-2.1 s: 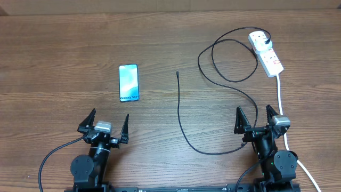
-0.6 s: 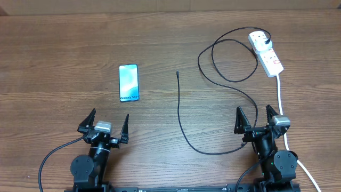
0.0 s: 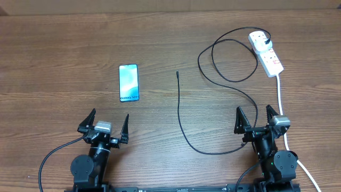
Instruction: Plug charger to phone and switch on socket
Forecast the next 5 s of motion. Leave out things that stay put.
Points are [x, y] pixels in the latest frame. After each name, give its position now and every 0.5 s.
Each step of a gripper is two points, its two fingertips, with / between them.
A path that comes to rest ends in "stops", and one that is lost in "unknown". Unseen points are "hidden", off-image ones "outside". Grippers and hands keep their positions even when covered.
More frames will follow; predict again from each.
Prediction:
robot's left gripper: [96, 110]/[125, 115] [96, 110]/[125, 115] [91, 111]/[121, 114] [82, 102]/[115, 104] [85, 76]/[116, 80] [86, 68]/[117, 71] [93, 66]/[122, 68] [97, 57]/[126, 54] [109, 67]/[135, 62] [117, 78]/[140, 75] [119, 81]/[141, 81]
robot's right gripper: [239, 108]/[266, 106] [239, 108]/[266, 106] [239, 108]/[266, 106] [239, 108]/[266, 106] [239, 108]/[266, 104] [241, 107]/[269, 102] [238, 83]/[267, 82] [229, 72]/[257, 74] [225, 73]/[251, 75] stops

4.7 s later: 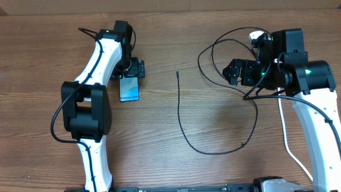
blue-screen smartphone: [129, 83] [129, 83] [129, 83] [129, 83] [129, 83] [129, 83] [128, 83] [128, 83] [127, 83] [127, 83] [126, 72]
robot's left gripper: [118, 79]/[140, 77] [119, 83]/[141, 82] [119, 82]/[141, 82] [120, 82]/[141, 82] [120, 85]/[141, 83] [118, 86]/[138, 83] [119, 86]/[136, 83] [120, 86]/[135, 83] [120, 86]/[134, 83] [120, 85]/[134, 83] [118, 72]/[132, 69]

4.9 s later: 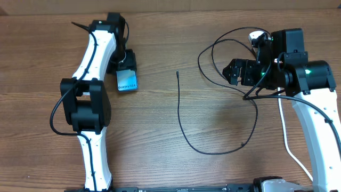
blue-screen smartphone: [126, 72] [126, 70] [126, 68] [130, 64] [135, 59] [137, 56] [130, 52] [125, 51] stops
robot's left gripper: [118, 74]/[133, 71] [117, 66]/[131, 63] [117, 68]/[132, 65] [117, 65]/[132, 58] [131, 61]/[144, 50] [133, 62]/[144, 49] [124, 60]/[133, 45] [120, 58]/[128, 43] stops
robot's right gripper: [225, 73]/[251, 75] [225, 73]/[251, 75] [224, 70]/[249, 72] [215, 70]/[239, 71] [188, 69]/[211, 69] [185, 64]/[197, 65] [178, 66]/[186, 66] [175, 74]/[180, 74] [177, 77]/[180, 77] [180, 78]/[180, 78] [180, 82]/[180, 82]

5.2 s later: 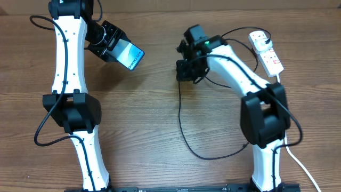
blue-screen smartphone: [124, 52] [123, 52] [124, 49] [135, 49] [140, 50] [140, 50] [140, 51] [139, 52] [147, 51] [153, 50] [148, 49]
robot's left gripper: [119, 58]/[128, 44] [118, 57]/[128, 45] [117, 52]/[130, 44] [128, 52]/[142, 45] [133, 53]/[146, 46] [133, 53]/[146, 46] [133, 55]/[146, 45] [133, 56]/[144, 44] [142, 60]/[150, 45] [153, 57]/[160, 41] [148, 59]/[153, 43]
robot's right gripper: [179, 79]/[179, 79] [170, 87]/[170, 87] [161, 91]/[161, 91] [155, 91]/[155, 91] [154, 90]/[154, 90] [163, 88]/[163, 88] [183, 80]/[183, 80] [182, 83]/[191, 84] [182, 64]/[191, 67] [189, 63]/[197, 67] [185, 60]/[192, 64]

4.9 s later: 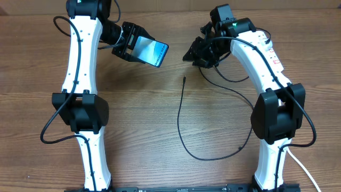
blue-screen smartphone: [147, 50] [152, 47] [142, 52] [136, 56] [136, 58] [136, 59] [136, 60] [141, 63] [152, 58] [167, 47] [166, 36]
robot's left gripper: [146, 59]/[152, 43] [151, 55]/[155, 38] [143, 60]/[147, 44] [135, 64]/[139, 49] [134, 66]/[138, 51] [134, 67]/[139, 53] [136, 68]/[142, 53] [137, 68]/[143, 53] [141, 59]/[141, 59] [131, 66]/[144, 46] [134, 57]/[150, 37]
robot's right gripper: [185, 60]/[192, 64] [185, 60]/[191, 64] [167, 44]/[174, 46] [162, 46]/[170, 48] [155, 49]/[165, 51] [146, 57]/[157, 59] [144, 60]/[153, 62] [144, 61]/[148, 62] [145, 66]/[145, 66] [173, 48]/[173, 48] [177, 37]/[177, 37]

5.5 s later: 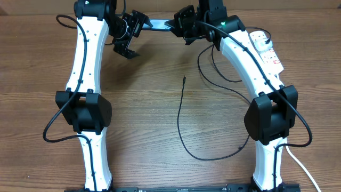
blue-screen smartphone: [160, 25] [159, 24] [157, 22] [155, 21] [152, 23] [145, 33] [138, 47] [135, 55] [136, 52] stops
robot's left gripper: [141, 53]/[151, 28] [146, 39]/[151, 13] [146, 30]/[148, 14] [146, 20]/[147, 20] [145, 22]/[145, 22] [133, 35]/[133, 35] [133, 49]/[133, 49] [133, 50]/[133, 50] [136, 45]/[137, 45] stops
robot's right gripper: [167, 25]/[167, 25] [163, 23]/[163, 23] [158, 22]/[158, 22] [159, 22]/[159, 22] [158, 17]/[160, 27] [187, 19]/[197, 34] [187, 57]/[200, 60] [190, 70]/[198, 71] [187, 72]/[195, 73] [183, 77]/[188, 78] [184, 82]/[188, 82]

